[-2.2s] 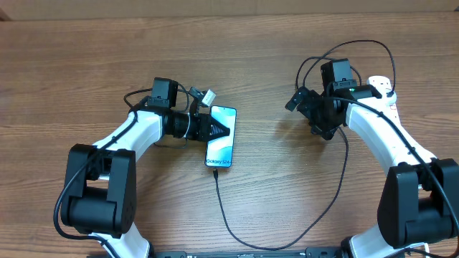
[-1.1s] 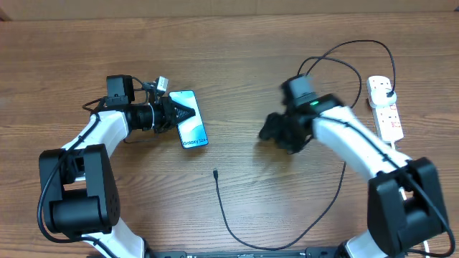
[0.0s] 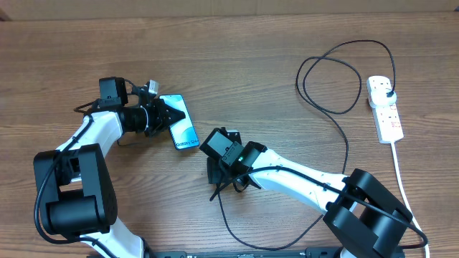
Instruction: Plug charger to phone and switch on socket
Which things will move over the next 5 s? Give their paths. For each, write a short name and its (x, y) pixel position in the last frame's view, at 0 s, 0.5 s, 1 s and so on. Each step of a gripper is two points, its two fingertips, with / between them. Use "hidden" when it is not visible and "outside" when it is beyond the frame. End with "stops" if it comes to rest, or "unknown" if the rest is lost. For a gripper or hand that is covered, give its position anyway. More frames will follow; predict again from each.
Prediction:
robot's right gripper: (212, 172)/(233, 171) (214, 173)/(229, 172) (211, 173)/(231, 172) (209, 175)/(230, 173) (207, 176)/(229, 173) (202, 180)/(225, 177) (203, 179)/(225, 175) (197, 179)/(230, 174) (197, 179)/(230, 174) (199, 180)/(231, 176) (202, 180)/(229, 177)

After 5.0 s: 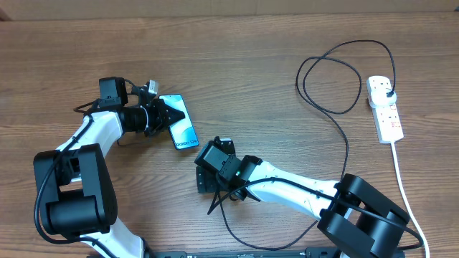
Galaxy smartphone: (179, 122) (179, 122) (179, 122) (179, 122) (180, 122) (184, 123) (187, 134) (175, 149) (182, 150) (184, 148) (183, 145)
black charger cable plug: (216, 175) (216, 175) (222, 174) (228, 173) (228, 173) (220, 174) (198, 186) (202, 186) (204, 187) (205, 186) (202, 184)
robot's left gripper: (183, 116)/(183, 116) (183, 116)/(183, 116) (183, 116)/(183, 116) (183, 116)/(183, 116) (183, 116)/(183, 116) (190, 113)/(190, 113) (193, 126)/(193, 126) (181, 140)/(180, 140) (190, 142)/(190, 142) (190, 140)/(190, 140) (189, 137)/(189, 136)
robot's right gripper: (202, 180)/(229, 177) (212, 183)/(221, 182) (227, 181)/(231, 181) (229, 178)/(233, 178) (230, 179)/(230, 179) (217, 178)/(217, 178) (205, 197)/(205, 197) (210, 200)/(210, 200) (212, 202)/(212, 201) (211, 199)/(211, 199) (210, 197)/(210, 197)

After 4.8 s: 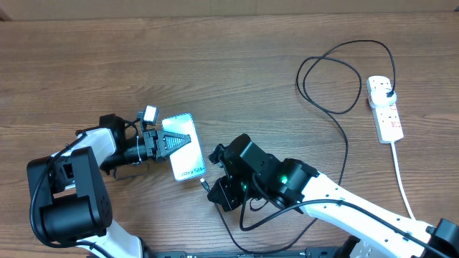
Galaxy smartphone: (184, 147) (183, 141) (182, 138) (182, 137) (185, 134) (185, 132) (189, 134) (193, 135) (192, 133) (191, 128) (191, 124)
black charger cable plug: (205, 184) (198, 183) (194, 180) (196, 178) (199, 174) (198, 176) (195, 184) (198, 179) stops
robot's left gripper: (190, 138)/(189, 138) (188, 132)/(188, 132) (187, 129)/(187, 129) (187, 129)/(187, 129) (190, 127)/(190, 127) (189, 124)/(189, 124) (197, 127)/(197, 127) (199, 128)/(199, 128) (199, 126)/(199, 125) (198, 119)/(198, 119) (197, 116)/(197, 116)
robot's right gripper: (212, 197)/(212, 197) (205, 196)/(205, 196) (201, 193)/(201, 193) (203, 190)/(203, 190) (204, 187)/(204, 187) (205, 187)/(205, 187) (200, 197)/(200, 197) (203, 193)/(203, 193) stops

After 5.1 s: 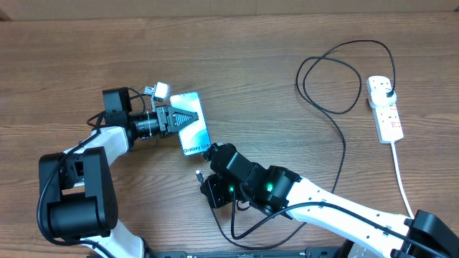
black charger cable plug: (200, 176) (200, 176) (200, 176) (201, 174) (201, 172) (200, 168) (200, 164) (199, 161) stops
robot's right gripper: (205, 189)/(205, 189) (205, 189)/(205, 189) (205, 188)/(205, 188) (206, 187)/(206, 187) (206, 186)/(206, 186) (204, 182)/(204, 182) (204, 177)/(204, 177) (201, 174)/(201, 174) stops

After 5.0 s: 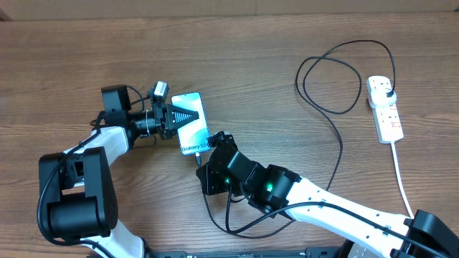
robot's right gripper: (201, 173)/(201, 173) (201, 171)/(201, 171) (202, 170)/(202, 170) (202, 170)/(202, 170) (201, 169)/(201, 169) (200, 168)/(200, 168) (203, 166)/(203, 166) (201, 164)/(201, 164) stops

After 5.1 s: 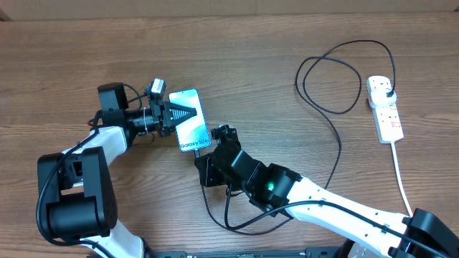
Galaxy smartphone: (190, 120) (190, 120) (190, 120) (191, 120) (195, 120) (200, 122) (206, 124) (210, 126) (211, 124) (217, 125) (224, 126)
black charger cable plug: (197, 153) (197, 153) (197, 153) (198, 153) (201, 154) (205, 156) (210, 158) (211, 160) (211, 161) (215, 162) (221, 164)
robot's left gripper: (196, 113)/(196, 113) (196, 113)/(196, 113) (196, 113)/(196, 113) (197, 113)/(197, 113) (200, 114)/(200, 113) (210, 115)/(210, 115) (211, 115)/(211, 115) (219, 122)/(219, 122) (219, 117)/(219, 117) (230, 123)/(230, 123) (234, 119)/(234, 119)
robot's right gripper: (200, 161)/(200, 161) (200, 160)/(200, 160) (200, 160)/(200, 160) (200, 161)/(200, 161) (201, 161)/(201, 161) (206, 163)/(206, 163) (203, 163)/(207, 162) (193, 155)/(224, 154) (211, 156)/(243, 156) (221, 160)/(246, 157) (219, 149)/(233, 148)

